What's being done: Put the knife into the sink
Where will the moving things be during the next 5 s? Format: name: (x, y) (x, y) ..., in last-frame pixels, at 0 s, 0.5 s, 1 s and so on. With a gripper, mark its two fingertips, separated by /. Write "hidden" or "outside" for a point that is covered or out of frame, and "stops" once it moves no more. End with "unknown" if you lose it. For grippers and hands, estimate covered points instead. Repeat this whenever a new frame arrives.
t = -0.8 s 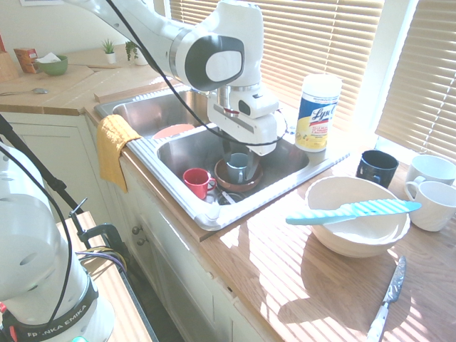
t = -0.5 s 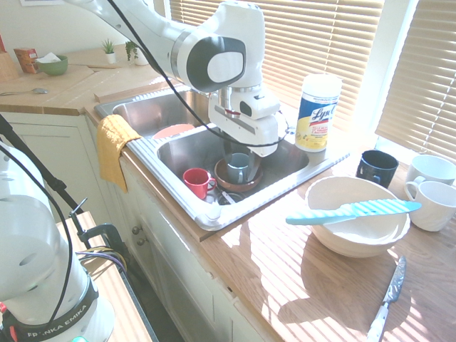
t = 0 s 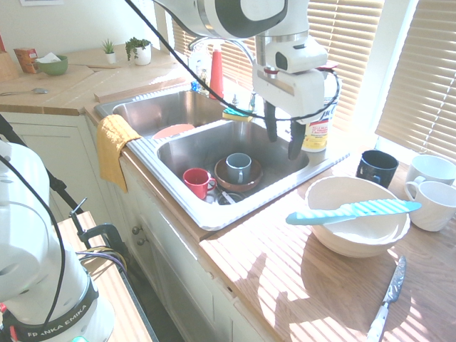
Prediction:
light blue knife: (353, 212) (353, 212) (353, 212) (353, 212) (353, 205) (351, 189) (350, 173) (323, 160) (267, 151) (238, 154) (242, 172)
gripper: (296, 159)/(277, 142) (326, 202)/(310, 176) (340, 228)/(321, 198) (344, 235)/(325, 204) (346, 233)/(333, 212) (340, 221)/(334, 213) (340, 207)/(336, 202) (317, 147)/(312, 143) (249, 134)/(245, 133) (238, 177)/(234, 176) (243, 199)/(240, 197)

